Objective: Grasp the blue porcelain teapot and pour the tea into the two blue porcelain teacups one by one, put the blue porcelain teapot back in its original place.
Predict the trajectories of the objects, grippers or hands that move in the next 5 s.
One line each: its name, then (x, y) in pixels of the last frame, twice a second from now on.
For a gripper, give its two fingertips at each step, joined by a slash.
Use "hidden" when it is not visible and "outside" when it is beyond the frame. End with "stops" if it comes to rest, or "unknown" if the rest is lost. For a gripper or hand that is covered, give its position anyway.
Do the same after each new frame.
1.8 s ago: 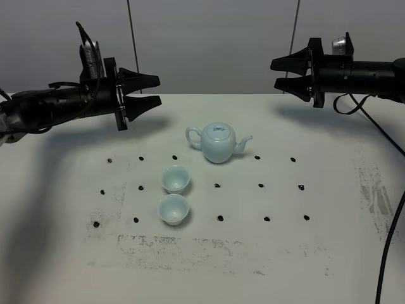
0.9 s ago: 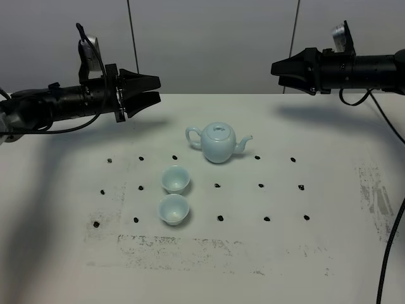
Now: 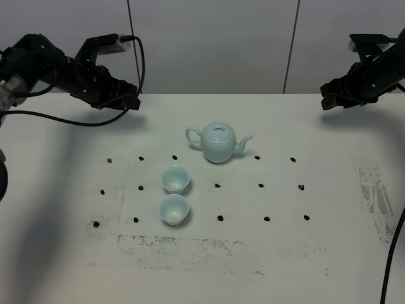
left gripper: (132, 94)/(128, 106) (106, 97)/(102, 106) (70, 99)/(63, 108) (24, 126)/(11, 134) outside outside outside outside outside outside outside
right gripper: (324, 107)/(326, 96) (364, 98)/(365, 87) (370, 95)/(371, 84) (360, 84)/(363, 74) (357, 85)/(361, 75) (355, 83)/(360, 74) (353, 82)/(357, 72) (345, 81)/(349, 72) (337, 79)/(342, 70) (303, 74)/(310, 66) (260, 82)/(268, 76)

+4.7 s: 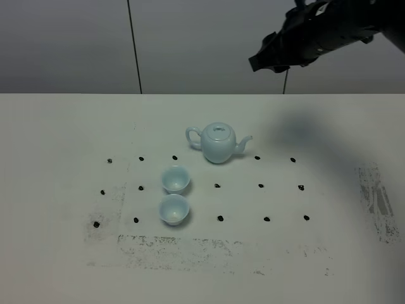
blue porcelain teapot: (218, 143) (218, 143) (218, 143) (218, 143) (217, 143) (216, 143) (213, 144) stops
right gripper: (277, 72)/(285, 65) (247, 91)/(255, 85) (217, 109)/(224, 105) (187, 128)/(194, 125) (186, 139)/(193, 135) (187, 148)/(193, 145) (189, 158)/(196, 154) (192, 160)/(199, 155) (189, 157)/(196, 152) (180, 152)/(188, 146) (172, 149)/(181, 143)

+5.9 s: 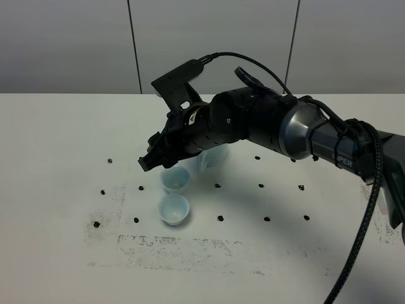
right gripper: (166, 167)/(175, 163) (173, 180)/(182, 176) (186, 180)/(195, 177) (196, 181)/(205, 178) (203, 184)/(212, 179) (210, 184)/(218, 180) (216, 164)/(229, 160) (217, 159)/(232, 153) (219, 167)/(233, 160) (221, 168)/(235, 161) (222, 167)/(235, 161)

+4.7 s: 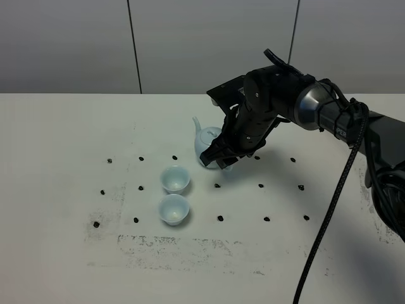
blue porcelain teapot: (212, 147) (212, 147) (212, 144) (210, 139) (206, 129) (206, 118) (205, 123) (204, 125) (204, 129) (208, 147) (208, 146)
right gripper: (222, 168)/(236, 161) (222, 167)/(235, 161) (224, 164)/(233, 160) (224, 159)/(229, 157) (220, 150)/(225, 148) (224, 135)/(228, 133) (228, 133)/(231, 130) (229, 131)/(231, 127) (231, 131)/(232, 128) (235, 146)/(235, 142) (233, 142)/(234, 138)

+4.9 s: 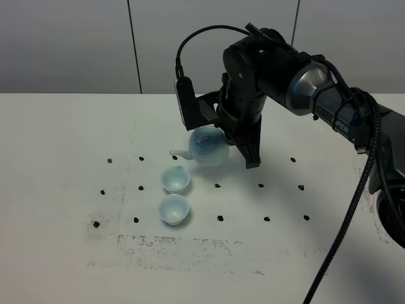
blue porcelain teapot: (208, 146) (209, 149) (208, 145) (205, 144) (206, 143) (208, 142) (209, 141) (210, 137) (208, 137) (208, 138) (204, 143)
right gripper: (234, 142)/(234, 138) (232, 143)/(233, 139) (230, 137)/(231, 133) (225, 134)/(226, 130) (225, 131)/(225, 127) (225, 129)/(226, 125) (225, 126)/(226, 122) (225, 123)/(226, 119) (223, 122)/(223, 118) (223, 123)/(223, 120) (224, 132)/(225, 128)

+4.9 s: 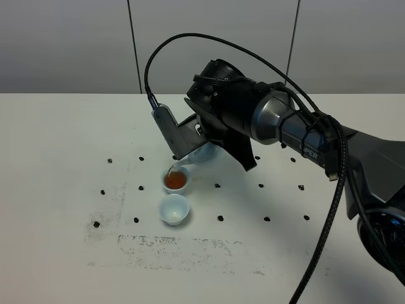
blue porcelain teapot: (204, 143) (203, 141) (203, 139) (212, 151) (215, 160) (214, 167) (219, 171) (226, 173) (217, 168) (216, 175) (213, 176)
right gripper: (223, 132)/(224, 128) (228, 135)/(228, 131) (232, 139)/(232, 135) (236, 162)/(239, 159) (236, 176)/(240, 172) (235, 184)/(239, 180) (242, 183)/(245, 179) (253, 177)/(255, 174) (246, 166)/(247, 162) (242, 168)/(243, 164) (236, 165)/(237, 162)

